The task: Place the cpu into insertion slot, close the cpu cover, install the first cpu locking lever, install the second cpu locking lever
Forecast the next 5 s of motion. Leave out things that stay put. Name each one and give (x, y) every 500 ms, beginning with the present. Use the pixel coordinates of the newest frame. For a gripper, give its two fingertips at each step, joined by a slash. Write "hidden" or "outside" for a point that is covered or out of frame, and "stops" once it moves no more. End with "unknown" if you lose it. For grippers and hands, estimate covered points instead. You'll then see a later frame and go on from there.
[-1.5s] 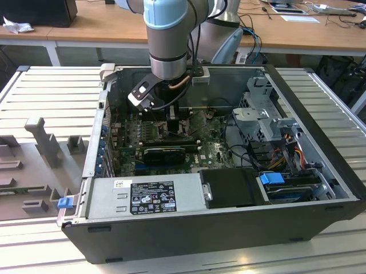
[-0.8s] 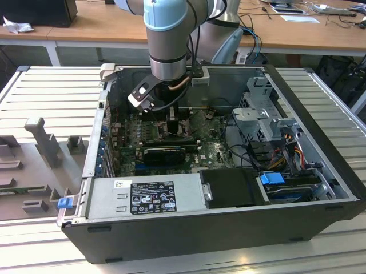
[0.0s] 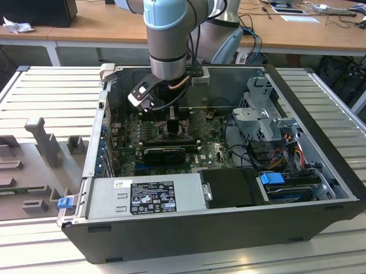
gripper: (173, 136)/(172, 123) (173, 132)/(172, 124) (173, 127)/(173, 127) (173, 127)/(173, 126) (173, 126)/(173, 126) (174, 126)/(174, 126) (176, 126)/(176, 126) (176, 125)/(176, 125) (177, 124)/(177, 124) (177, 121)/(177, 121) (177, 118)/(177, 118)

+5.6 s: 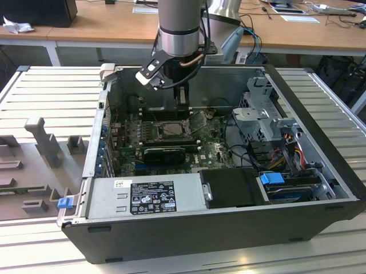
gripper: (181, 116)/(181, 116) (187, 115)/(187, 115) (202, 115)/(202, 115) (207, 115)/(207, 115) (209, 116)/(209, 115) (212, 117)/(212, 116) (213, 118)/(213, 118) (210, 118)/(210, 118) (209, 118)/(209, 118) stops

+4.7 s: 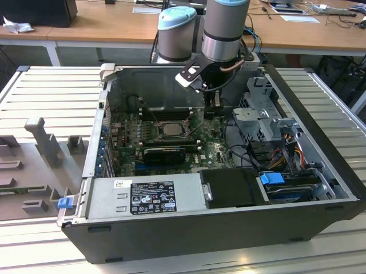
metal CPU socket cover: (194, 120) (193, 120) (191, 120) (188, 120) (186, 120) (181, 123) (177, 126) (173, 129) stops
gripper: (208, 118)/(208, 118) (205, 118)/(205, 118) (203, 118)/(203, 118) (201, 118)/(201, 118) (198, 118)/(198, 118) (192, 118)/(192, 118) (188, 120)/(188, 120) (184, 123)/(184, 123) (177, 124)/(177, 124) stops

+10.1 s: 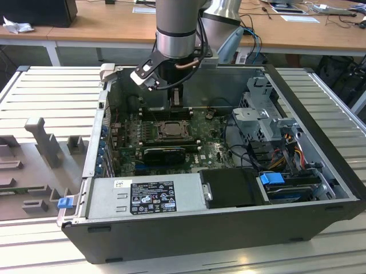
gripper: (174, 117)/(174, 117) (174, 117)/(174, 117) (174, 116)/(174, 116) (174, 116)/(174, 116) (174, 116)/(174, 115) (174, 115)/(174, 115) (174, 115)/(174, 114) (174, 114)/(174, 114) (174, 113)/(174, 113) (174, 112)/(174, 111) (175, 110)/(175, 109)

